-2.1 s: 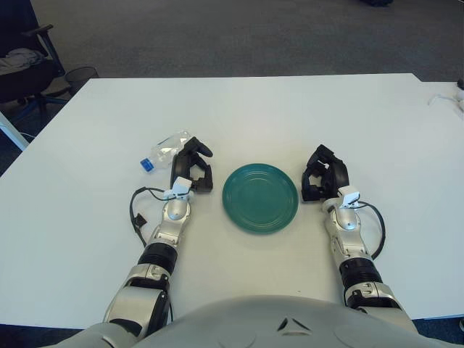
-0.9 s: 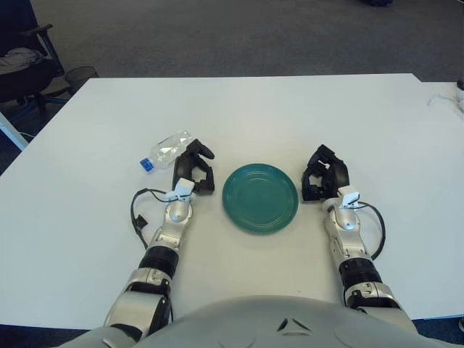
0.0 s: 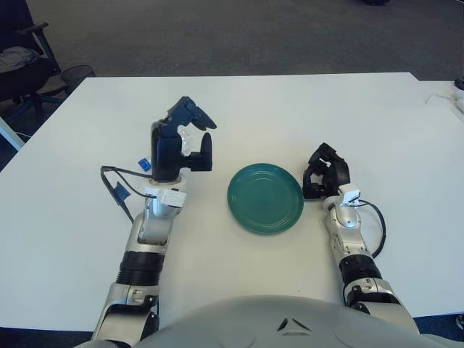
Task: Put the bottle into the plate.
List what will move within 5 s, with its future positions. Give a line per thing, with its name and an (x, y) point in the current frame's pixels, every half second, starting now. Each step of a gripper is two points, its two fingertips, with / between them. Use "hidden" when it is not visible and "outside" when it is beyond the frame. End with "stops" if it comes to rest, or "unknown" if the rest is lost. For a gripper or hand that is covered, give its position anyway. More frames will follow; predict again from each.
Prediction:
left gripper: (207, 133)/(216, 128) (212, 120)/(223, 118) (196, 117)/(204, 103) (181, 129)/(186, 105) (159, 143)/(167, 122) (151, 155)/(162, 129) (140, 159)/(160, 129) (140, 158)/(165, 130) (143, 153)/(172, 127) (147, 152)/(177, 128) (151, 151)/(179, 128)
right gripper: (306, 171)/(309, 163) (304, 170)/(307, 162) (303, 169)/(305, 161) (303, 168)/(304, 160) (301, 167)/(302, 159) (301, 165)/(302, 157) (300, 164)/(301, 157) (300, 163)/(300, 156) (300, 162)/(301, 155) stops

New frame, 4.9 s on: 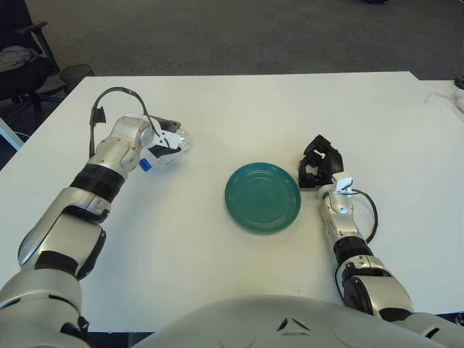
left gripper: (150, 150)/(179, 128) (153, 152)/(179, 130) (156, 154)/(179, 132) (157, 155)/(179, 133) (158, 156)/(180, 133) (159, 156)/(181, 134) (160, 158)/(181, 135) (161, 158)/(181, 136) (162, 159)/(181, 139) stops

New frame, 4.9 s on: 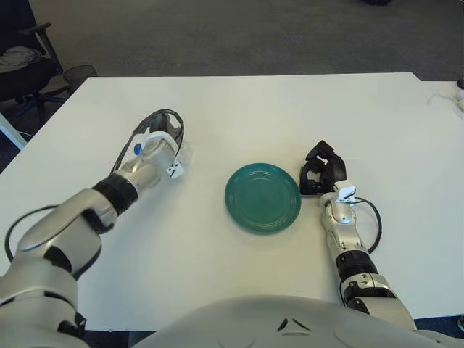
clear plastic bottle with blue cap: (165, 153) (158, 149) (160, 145) (169, 145) (178, 145) (191, 147) (197, 148) (197, 147) (196, 141) (200, 117) (222, 103)
left gripper: (163, 159)/(178, 140) (157, 155)/(171, 134) (162, 153)/(173, 131) (173, 154)/(180, 131) (184, 154)/(187, 131) (195, 157)/(197, 134) (201, 160)/(203, 137) (200, 160)/(202, 136) (199, 154)/(201, 130) (201, 131)/(204, 104) (217, 118)/(228, 83)

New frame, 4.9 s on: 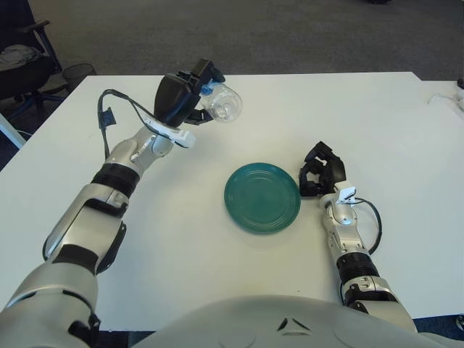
clear plastic bottle with blue cap: (218, 100) (235, 113) (247, 152) (254, 180) (254, 189) (255, 188) (257, 177) (257, 169) (253, 174) (261, 188) (277, 209)
left gripper: (215, 116)/(223, 80) (225, 127)/(244, 91) (234, 158)/(260, 130) (239, 181)/(269, 160) (237, 190)/(268, 171) (237, 188)/(269, 170) (240, 181)/(274, 158) (240, 175)/(279, 147) (234, 177)/(289, 142) (233, 180)/(292, 140) (237, 182)/(292, 142)

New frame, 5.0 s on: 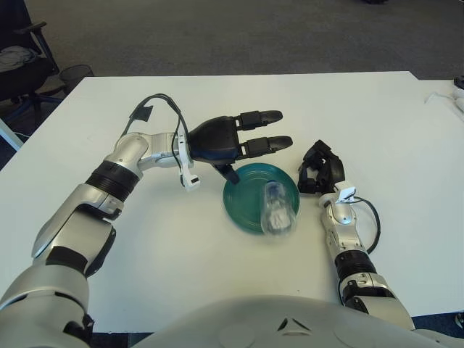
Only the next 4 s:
left gripper: (237, 182)/(292, 142) (236, 183)/(291, 141) (246, 165)/(280, 103) (232, 112)/(234, 65) (220, 121)/(222, 87) (209, 129)/(210, 109) (197, 138)/(197, 131) (202, 144)/(202, 138) (207, 151)/(208, 146)

